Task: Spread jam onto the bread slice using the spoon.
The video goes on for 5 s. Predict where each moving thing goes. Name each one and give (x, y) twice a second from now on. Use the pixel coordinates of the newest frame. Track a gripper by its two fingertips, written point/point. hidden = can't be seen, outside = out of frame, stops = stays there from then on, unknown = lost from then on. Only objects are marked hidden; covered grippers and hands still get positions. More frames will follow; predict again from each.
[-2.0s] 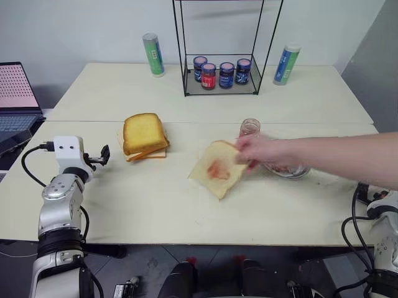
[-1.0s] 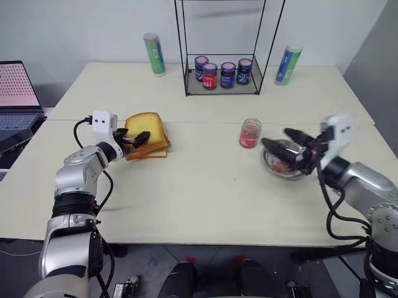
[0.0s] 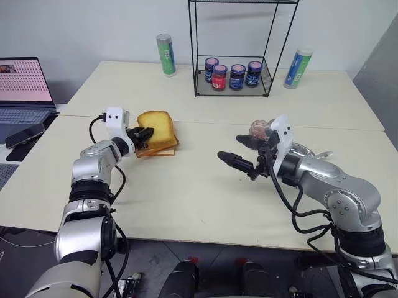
golden toast slice: (156, 132) (161, 132) (202, 141) (213, 179) (214, 170) (211, 171) stops
metal spoon: (309, 158) (309, 158) (302, 156) (304, 156) (304, 156) (302, 156) (303, 156) (301, 155) (300, 155) (300, 156) (285, 118)
left gripper: (150, 132)/(154, 129) (150, 127)/(153, 125) (192, 127)/(195, 124) (204, 166)/(207, 164) (202, 159)/(209, 160) (192, 148)/(210, 163) (220, 145)/(232, 171) (233, 139)/(244, 168) (237, 137)/(248, 167) (236, 137)/(248, 167) (222, 134)/(237, 159)
right gripper: (218, 154)/(236, 137) (215, 146)/(235, 130) (238, 149)/(258, 134) (261, 145)/(284, 134) (283, 149)/(304, 144) (317, 152)/(322, 155) (310, 142)/(313, 149) (306, 135)/(310, 148) (305, 138)/(307, 147) (309, 139)/(311, 146) (295, 97)/(296, 104)

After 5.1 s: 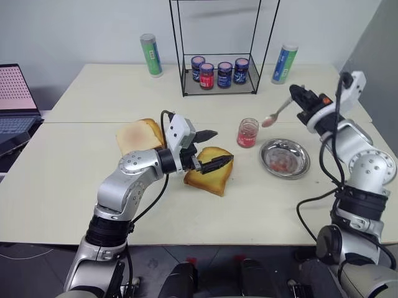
metal spoon: (282, 108) (260, 113) (249, 117) (247, 125) (251, 125) (254, 123) (257, 118) (261, 114) (265, 110) (248, 113) (227, 123)
left gripper: (218, 133)/(234, 156) (211, 128)/(229, 149) (206, 126)/(225, 146) (204, 127)/(223, 147) (204, 127)/(223, 147) (203, 127)/(223, 147) (205, 125)/(224, 145) (207, 122)/(225, 143) (208, 120)/(226, 142) (197, 134)/(214, 156) (183, 155)/(200, 178)
right gripper: (291, 87)/(292, 94) (267, 88)/(269, 94) (247, 95)/(250, 100) (244, 110)/(247, 114) (252, 110)/(255, 115) (258, 107)/(261, 112) (264, 102)/(266, 108) (270, 98)/(273, 104) (277, 93)/(279, 99) (261, 91)/(262, 98) (237, 98)/(239, 104)

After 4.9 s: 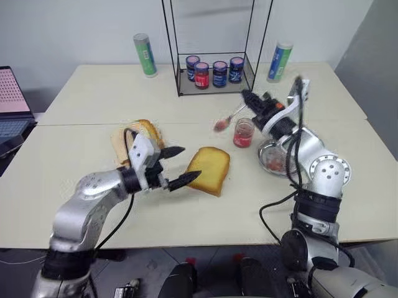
metal spoon: (231, 117) (212, 148) (220, 148) (215, 153) (210, 158) (219, 154) (229, 148) (226, 150) (225, 153) (231, 148) (224, 145)
left gripper: (185, 148)/(201, 171) (173, 181)/(192, 204) (172, 178)/(192, 200) (174, 176)/(194, 198) (175, 174)/(196, 197) (176, 174)/(196, 196) (176, 173)/(197, 195) (176, 172)/(197, 194) (177, 171)/(197, 194) (177, 171)/(197, 194) (181, 160)/(200, 186)
right gripper: (243, 91)/(245, 98) (215, 125)/(217, 130) (220, 125)/(223, 130) (216, 130)/(219, 135) (211, 136)/(215, 141) (222, 133)/(225, 139) (233, 127)/(236, 133) (229, 129)/(232, 134) (226, 134)/(229, 139) (233, 129)/(235, 133) (225, 124)/(228, 129)

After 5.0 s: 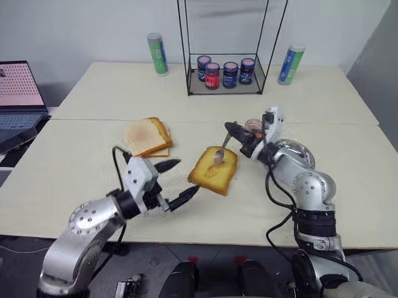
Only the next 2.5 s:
metal spoon: (224, 145) (295, 126) (295, 141) (294, 153) (294, 155) (291, 155)
left gripper: (181, 160)/(200, 186) (223, 143)/(234, 175) (233, 147)/(242, 177) (239, 149)/(249, 178) (238, 146)/(248, 174) (175, 129)/(187, 153)
right gripper: (225, 124)/(228, 129) (305, 104)/(307, 111) (307, 123)/(308, 130) (307, 137)/(308, 145) (313, 130)/(318, 148) (294, 145)/(316, 134)

